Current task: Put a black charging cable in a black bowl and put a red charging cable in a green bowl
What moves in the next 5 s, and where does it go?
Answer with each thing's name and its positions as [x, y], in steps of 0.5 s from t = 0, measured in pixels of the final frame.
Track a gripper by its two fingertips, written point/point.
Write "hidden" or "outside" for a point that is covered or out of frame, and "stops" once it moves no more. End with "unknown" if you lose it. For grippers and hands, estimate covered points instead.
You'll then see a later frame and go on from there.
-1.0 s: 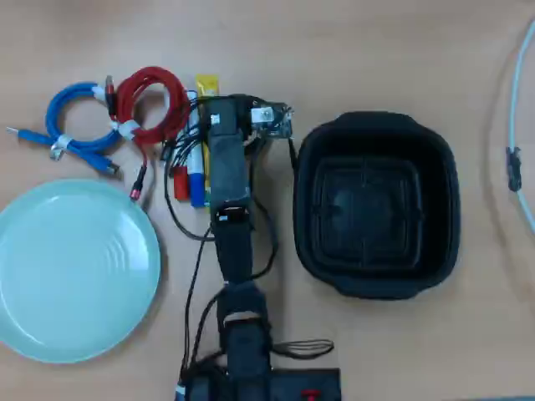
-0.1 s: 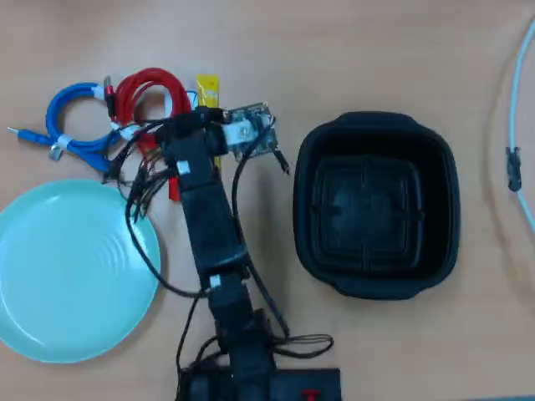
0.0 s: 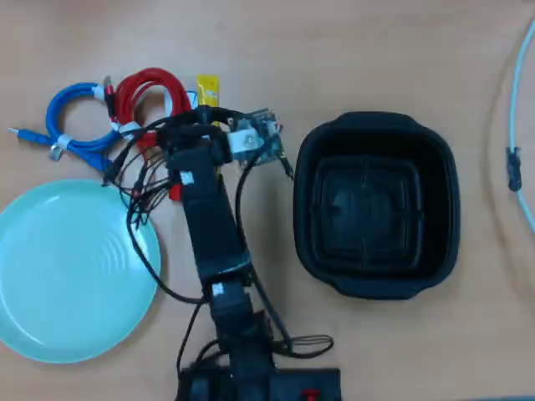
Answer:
black charging cable: [226, 159] [308, 185] [346, 211] [352, 212] stops
gripper: [197, 142]/[197, 142] [294, 176]/[294, 176] [336, 192]/[331, 197] [363, 160]/[331, 197] [231, 124]/[234, 174] [101, 139]/[126, 181] [81, 143]/[108, 181] [73, 131]/[99, 170] [121, 120]/[134, 162] [142, 111]/[141, 154] [152, 110]/[140, 151]

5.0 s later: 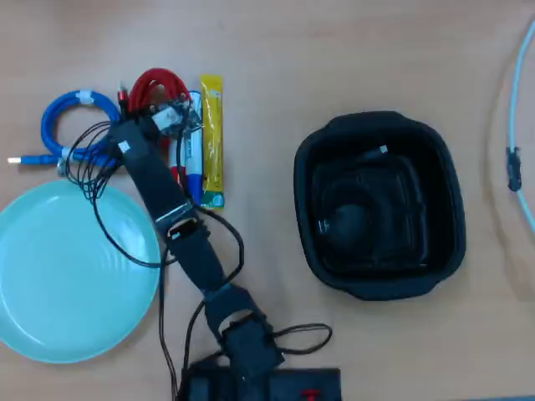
red charging cable: [156, 113] [158, 109] [153, 113] [123, 115] [78, 139] [45, 190] [81, 213] [81, 256] [78, 261] [75, 266] [74, 267]
blue coiled cable: [76, 134] [76, 134] [72, 136] [61, 142] [56, 144] stops
red-capped marker: [177, 144] [178, 144] [186, 145] [185, 153] stops
gripper: [152, 110]/[140, 151] [159, 112]/[146, 152] [146, 141]/[145, 147] [122, 147]/[123, 153] [75, 156]/[77, 164] [46, 216]/[51, 223] [81, 236]/[85, 241] [87, 278]/[91, 283] [82, 286]/[87, 290] [79, 263]/[112, 289] [122, 201]/[152, 230]

